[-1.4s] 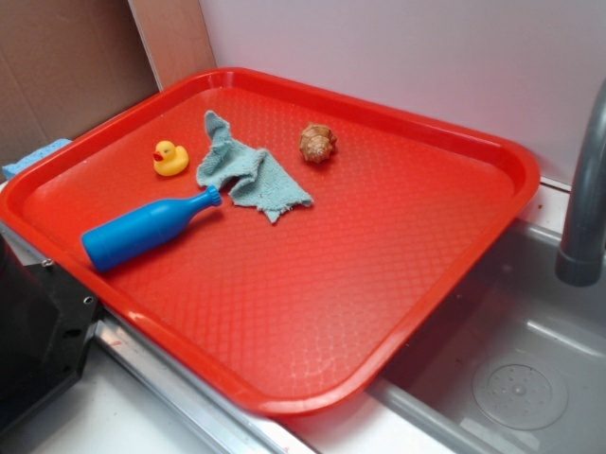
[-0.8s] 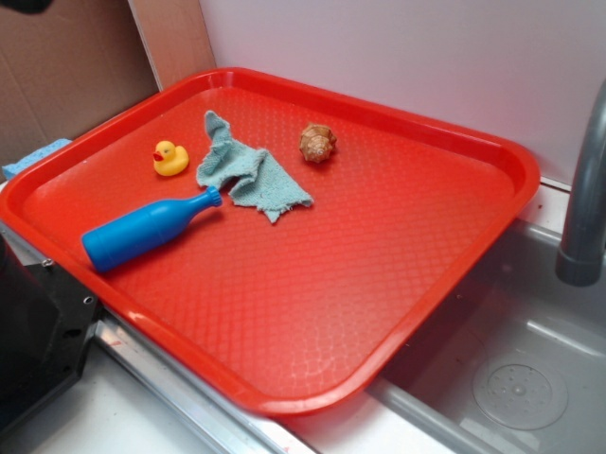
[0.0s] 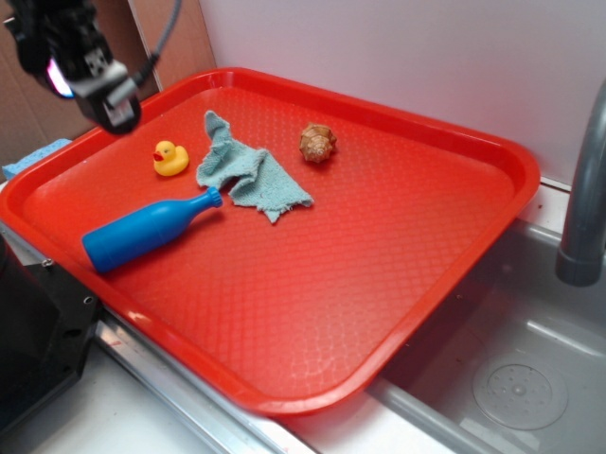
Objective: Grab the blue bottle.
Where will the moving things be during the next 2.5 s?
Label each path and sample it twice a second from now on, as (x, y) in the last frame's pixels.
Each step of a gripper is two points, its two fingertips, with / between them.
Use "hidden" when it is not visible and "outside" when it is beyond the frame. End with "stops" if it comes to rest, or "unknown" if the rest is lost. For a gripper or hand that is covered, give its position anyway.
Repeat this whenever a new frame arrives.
blue plastic bottle: (147, 230) (147, 230) (148, 231) (147, 219) (139, 158) (130, 48)
robot's right gripper: (86, 99)/(132, 124) (122, 175)/(165, 213) (138, 219)/(175, 259) (144, 229)/(173, 262) (133, 189)/(166, 217) (123, 54)/(168, 68)

